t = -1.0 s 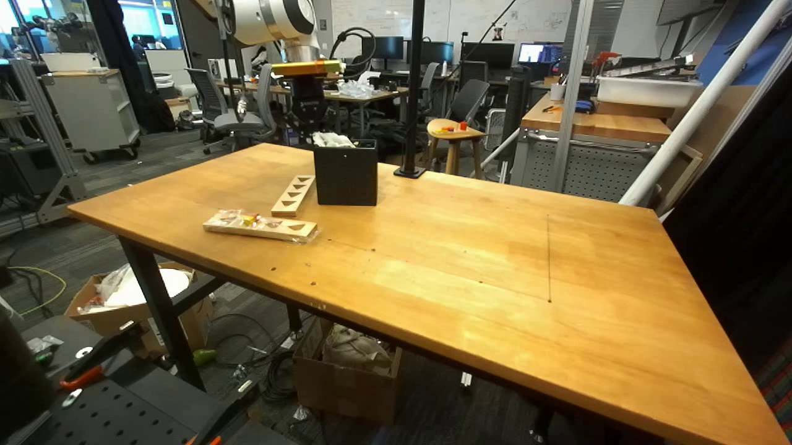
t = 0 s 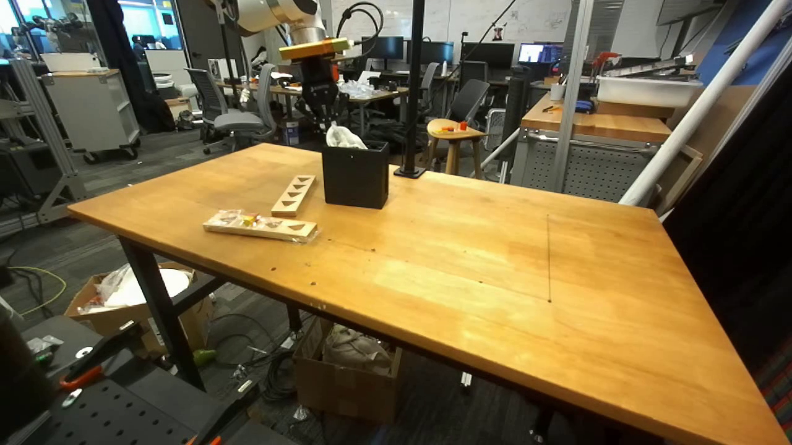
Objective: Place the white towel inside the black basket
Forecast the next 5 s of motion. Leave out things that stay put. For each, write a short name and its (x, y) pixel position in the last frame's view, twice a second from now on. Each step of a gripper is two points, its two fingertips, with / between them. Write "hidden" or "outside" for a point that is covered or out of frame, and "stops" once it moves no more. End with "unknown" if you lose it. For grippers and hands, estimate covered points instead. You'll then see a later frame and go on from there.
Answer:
white towel: (345, 141) (348, 141) (351, 143) (354, 149) stops
gripper: (333, 139)/(333, 139) (344, 138)/(344, 138) (353, 145)/(353, 145) (357, 156)/(357, 156) (364, 158)/(363, 158) (368, 162)/(368, 162) (368, 161)/(368, 161) (365, 161)/(365, 161) (356, 157)/(356, 157) (357, 141)/(357, 141) (358, 146)/(358, 146)

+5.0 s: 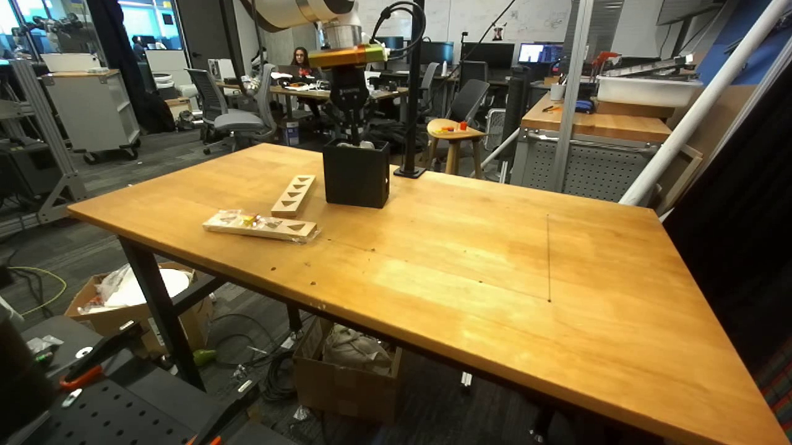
gripper: (358, 146)/(358, 146) (357, 155)/(357, 155) (354, 163)/(353, 163) (354, 166)/(354, 166) (360, 173)/(360, 173) (363, 177)/(362, 177) (362, 175)/(362, 175) (361, 160)/(361, 160) (370, 136)/(370, 136) (376, 127)/(365, 128) (377, 127)/(364, 128)

